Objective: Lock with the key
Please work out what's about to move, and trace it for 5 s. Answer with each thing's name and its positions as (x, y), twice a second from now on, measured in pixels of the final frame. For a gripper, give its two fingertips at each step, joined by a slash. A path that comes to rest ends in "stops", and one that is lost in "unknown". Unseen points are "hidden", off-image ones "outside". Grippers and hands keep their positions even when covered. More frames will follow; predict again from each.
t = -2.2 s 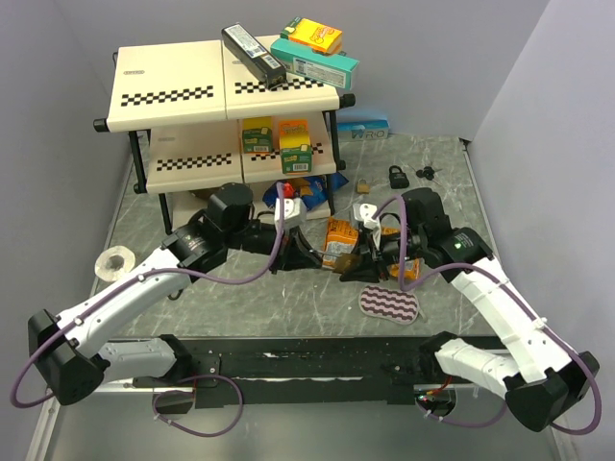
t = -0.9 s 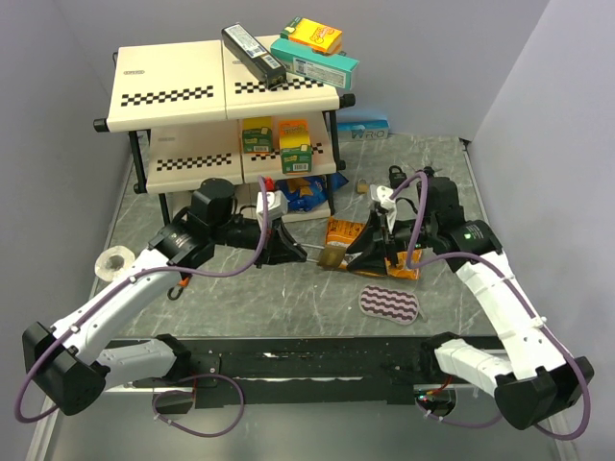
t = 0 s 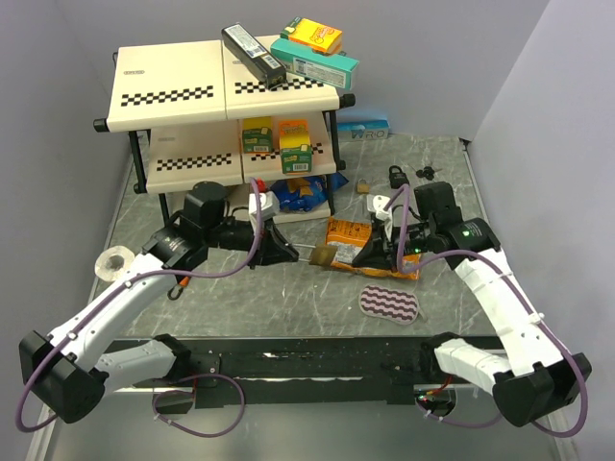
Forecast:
large brass padlock: (315, 255) (310, 253) (302, 260) (299, 262) (297, 264) (297, 264) (297, 264) (301, 260) (310, 254) stops
small silver keys: (351, 268) (378, 244) (385, 218) (383, 207) (382, 208) (382, 206) (381, 213) stops
robot's left gripper: (298, 256)/(298, 257) (293, 255)/(293, 256) (285, 263)/(285, 264) (282, 265)/(282, 266) (281, 267)/(281, 268) (282, 267)/(282, 268) (282, 267)/(282, 268) (286, 263)/(287, 265) (299, 257)/(299, 258) stops
robot's right gripper: (352, 263)/(352, 263) (379, 237)/(379, 237) (386, 207)/(386, 207) (384, 204)/(384, 204) (385, 204)/(385, 204) (386, 201)/(386, 201) (384, 204)/(387, 204) (378, 193)/(397, 184) (343, 263)/(351, 224) (320, 266)/(325, 228) (314, 263)/(318, 228)

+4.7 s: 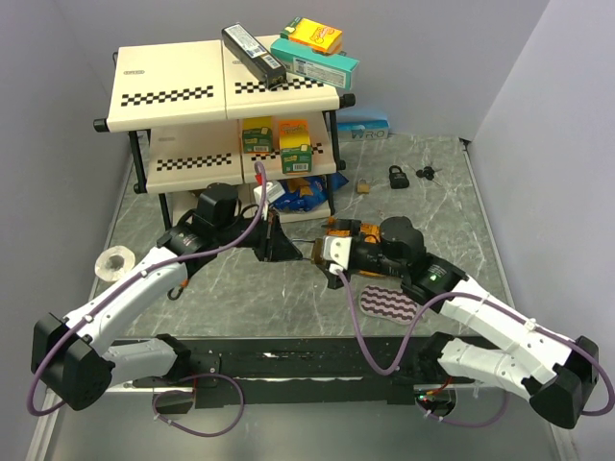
large brass padlock: (311, 251) (311, 250) (316, 245) (335, 233) hidden hidden (369, 207) (367, 209) stops
robot's left gripper: (302, 255)/(302, 256) (302, 255)/(303, 256) (303, 252)/(305, 254) (264, 215)/(279, 225) (240, 215)/(260, 216) (235, 215)/(255, 213) (234, 215)/(254, 212) (234, 215)/(254, 212) (234, 215)/(254, 212) (233, 218)/(253, 214) (227, 222)/(248, 219)
robot's right gripper: (317, 263)/(321, 227) (315, 263)/(319, 230) (316, 259)/(320, 234) (350, 256)/(361, 236) (367, 226)/(385, 222) (360, 217)/(378, 216) (358, 211)/(375, 211) (357, 214)/(374, 215) (355, 217)/(373, 218) stops

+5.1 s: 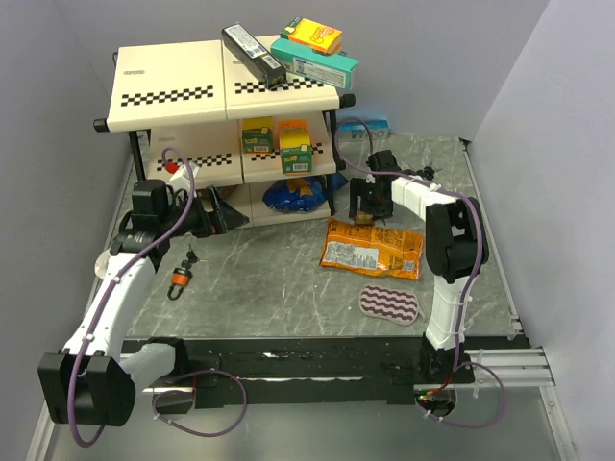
orange and black padlock: (179, 283) (179, 283) (179, 283) (179, 283) (179, 283) hidden hidden hidden (281, 241) (286, 242) (290, 242)
black-headed keys: (190, 257) (190, 257) hidden hidden (190, 257) hidden hidden hidden (306, 252) (308, 255) (310, 257)
robot's left gripper: (226, 222)/(247, 219) (186, 230)/(213, 235) (168, 269)/(194, 284) (167, 279)/(195, 286) (172, 279)/(187, 283) (205, 272)/(215, 283) (244, 275)/(240, 291) (272, 232)/(270, 245) (289, 228)/(287, 242) (291, 230)/(289, 244) (292, 233)/(290, 248)
robot's right gripper: (350, 216)/(373, 218) (352, 202)/(381, 202) (366, 201)/(396, 191) (364, 215)/(392, 200) (363, 217)/(390, 201) (359, 224)/(385, 213) (348, 235)/(367, 226) (323, 248)/(335, 237) (304, 245)/(315, 228) (292, 243)/(301, 230) (291, 241)/(292, 240)

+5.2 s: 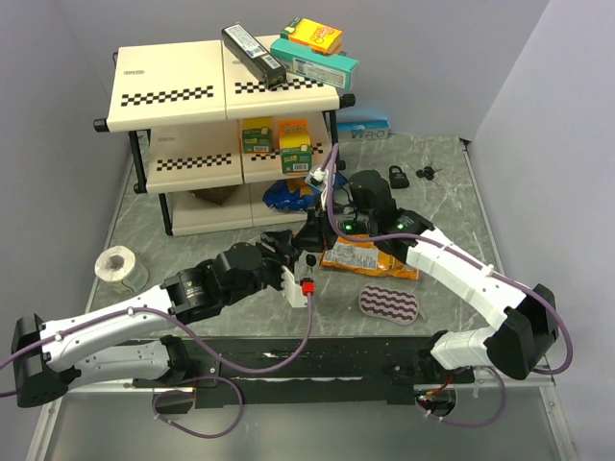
orange and black padlock: (291, 242) (320, 230) (325, 264) (323, 274) (321, 274) (318, 268) (317, 263) (317, 263) (316, 265) stops
black-headed keys: (310, 258) (343, 249) hidden (352, 284) hidden (344, 265) (344, 266) hidden hidden hidden hidden
robot's left gripper: (291, 231)/(290, 251) (259, 228)/(272, 267) (276, 238)/(286, 269) (302, 264)/(303, 289) (307, 272)/(307, 278) (306, 274)/(306, 274) (303, 267)/(303, 267) (303, 268)/(303, 269) (304, 271)/(304, 272) (307, 273)/(307, 274) (312, 274)/(312, 275)
robot's right gripper: (291, 243)/(294, 239) (325, 234)/(328, 229) (333, 267)/(332, 259) (332, 279)/(331, 270) (329, 277)/(328, 268) (327, 279)/(326, 265) (329, 288)/(328, 255) (323, 273)/(322, 264) (321, 275)/(320, 265) stops

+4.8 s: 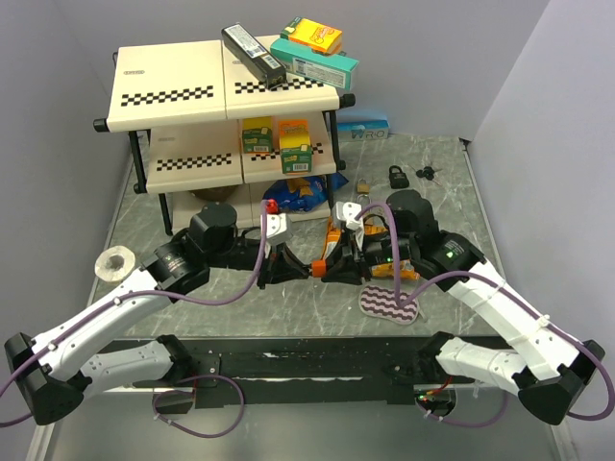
orange and black padlock: (314, 269) (315, 269) (309, 270) (304, 272) (306, 270) (306, 269) (299, 269) (294, 261) (293, 258) (294, 260) (302, 256)
black-headed keys: hidden hidden hidden (329, 277) (330, 275) (342, 273) (402, 243) (442, 219) (447, 222) (449, 221) hidden
robot's left gripper: (311, 274)/(311, 275) (312, 274)/(312, 275) (295, 273)/(295, 274) (295, 276)/(296, 276) (297, 273)/(297, 274) (297, 272)/(297, 273) (291, 275)/(291, 275) (284, 264)/(284, 264) (284, 263)/(284, 264) (286, 266)/(286, 266) (291, 264)/(291, 265)
robot's right gripper: (318, 278)/(318, 267) (318, 278)/(318, 268) (323, 285)/(323, 259) (328, 279)/(329, 258) (329, 272)/(329, 265) (349, 262)/(349, 262) (411, 225)/(411, 225) (457, 199)/(457, 199) (455, 217)/(455, 217) (456, 216)/(457, 216) (444, 211)/(463, 210)

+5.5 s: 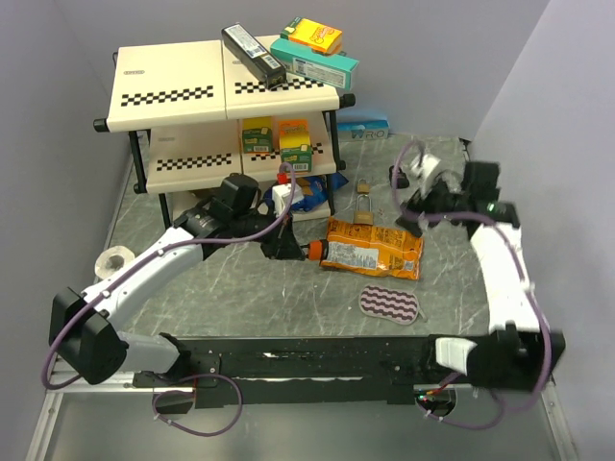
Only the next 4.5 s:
orange and black padlock: (312, 250) (318, 251) (318, 252) (318, 251) (340, 245) (400, 229) (426, 212) (427, 210) (425, 212) (424, 214)
robot's left gripper: (305, 256)/(305, 257) (311, 257)/(311, 258) (311, 259)/(311, 260) (311, 259)/(311, 259) (307, 256)/(315, 263) (274, 236)/(289, 257) (255, 229)/(278, 247) stops
robot's right gripper: (396, 221)/(416, 196) (340, 277)/(343, 239) (324, 262)/(325, 236) (322, 261)/(322, 240) (324, 263)/(324, 243) (386, 237)/(398, 222) (422, 218)/(437, 215) (422, 213)/(437, 212) (418, 214)/(432, 214) (416, 219)/(434, 219)

